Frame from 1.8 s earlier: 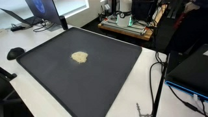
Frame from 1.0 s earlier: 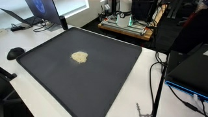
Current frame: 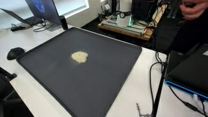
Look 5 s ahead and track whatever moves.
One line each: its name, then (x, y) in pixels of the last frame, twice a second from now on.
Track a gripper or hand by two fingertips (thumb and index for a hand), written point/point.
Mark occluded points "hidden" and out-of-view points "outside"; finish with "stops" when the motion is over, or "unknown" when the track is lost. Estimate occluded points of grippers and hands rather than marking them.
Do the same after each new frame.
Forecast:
thin wooden stick: hidden hidden hidden hidden hidden hidden hidden hidden (94, 26) (86, 32) (78, 41)
human hand: (184, 1)/(180, 7) (182, 1)/(178, 5) (180, 1)/(175, 3) (179, 1)/(174, 3) (180, 3)/(176, 7) (181, 4)/(178, 10) (184, 4)/(181, 11) (188, 4)/(185, 11) (191, 4)/(188, 10) (185, 3)/(181, 11) (178, 4)/(174, 13)
gripper: outside outside outside outside outside outside outside outside (96, 13)/(98, 14) (84, 29)/(85, 30) (75, 37)/(76, 38)

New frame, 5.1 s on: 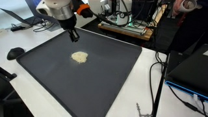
thin wooden stick: (76, 43) (76, 46) (76, 47) (80, 52) (81, 55) (83, 57) (80, 60) (75, 60) (72, 56) (70, 54) (69, 52)
human hand: (177, 4)/(174, 13) (188, 5)/(185, 11) (189, 5)/(187, 11) (190, 5)/(187, 11) (190, 5)/(188, 11) (190, 5)/(188, 11) (190, 5)/(187, 11) (188, 5)/(185, 11) (186, 5)/(183, 12) stops
gripper: (75, 39)/(75, 41) (75, 44)/(76, 46) (75, 44)/(76, 46) (78, 47)/(79, 49) (82, 52)/(83, 53) (85, 55)/(86, 56) (82, 56)/(83, 58) (75, 57)/(76, 58) (69, 53)/(71, 53) (67, 48)/(68, 49) (67, 47)/(68, 48)

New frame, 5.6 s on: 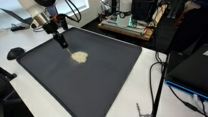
thin wooden stick: (69, 51) (68, 50) (69, 48) (72, 45) (74, 42) (77, 40) (77, 39) (79, 39) (79, 38) (82, 38) (82, 40)
human hand: (187, 5)/(184, 11) (187, 5)/(184, 11) (188, 4)/(185, 11) (191, 4)/(188, 10) (192, 4)/(189, 10) (192, 4)/(189, 10) (191, 4)/(188, 10) (191, 4)/(188, 10) (191, 4)/(188, 10) (190, 4)/(187, 11) (189, 5)/(187, 11)
gripper: (66, 47)/(67, 47) (66, 46)/(67, 46) (68, 45)/(68, 45) (71, 42)/(71, 41) (74, 39)/(74, 38) (77, 37)/(77, 37) (77, 35)/(77, 35) (79, 34)/(79, 35) (78, 33)/(79, 34) (82, 33)/(83, 33) (84, 34)/(86, 35)

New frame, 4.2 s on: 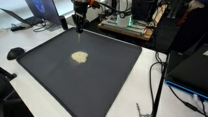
thin wooden stick: (79, 37) (84, 38) (81, 41) (78, 44) hidden hidden hidden hidden (78, 51) (76, 47) (76, 47)
gripper: (79, 33)/(80, 33) (83, 33)/(85, 33) (83, 36)/(85, 37) (78, 41)/(79, 41) (75, 47)/(77, 48) (81, 56)/(83, 56) (84, 60)/(86, 60) (83, 58)/(85, 58) (76, 48)/(78, 48) (74, 44)/(76, 44) (74, 42)/(76, 43)

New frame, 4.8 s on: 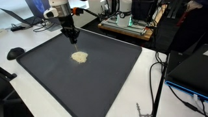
thin wooden stick: (76, 47) (77, 47) (78, 47) (78, 48) (77, 49) (77, 51) (78, 51) (78, 51) (77, 51) (76, 49) (75, 47)
gripper: (74, 43)/(75, 43) (75, 42)/(76, 43) (76, 43)/(77, 43) (76, 44)/(77, 44) (76, 45)/(77, 45) (76, 47)/(77, 48) (76, 48)/(77, 48) (76, 48)/(77, 48) (76, 47)/(77, 48) (75, 46)/(76, 47) (73, 42)/(74, 43)

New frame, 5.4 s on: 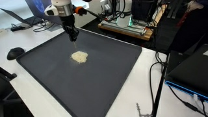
thin wooden stick: (74, 44) (78, 45) (81, 44) (84, 46) (87, 50) (90, 54) hidden (75, 52) (72, 49) (69, 45) (68, 43)
human hand: (189, 5)/(187, 11) (190, 5)/(187, 11) (192, 5)/(189, 12) (195, 6)/(193, 12) (200, 6)/(197, 13) (202, 7)/(199, 13) (199, 6)/(196, 12) (191, 5)/(188, 11) (188, 5)/(185, 12) (185, 5)/(182, 12) (185, 5)/(183, 12)
gripper: (73, 40)/(74, 41) (77, 41)/(78, 42) (81, 40)/(82, 41) (85, 43)/(86, 45) (89, 48)/(90, 49) (91, 53)/(93, 54) (87, 54)/(89, 55) (74, 49)/(75, 50) (67, 42)/(68, 43) (65, 41)/(66, 41) (65, 40)/(66, 39)

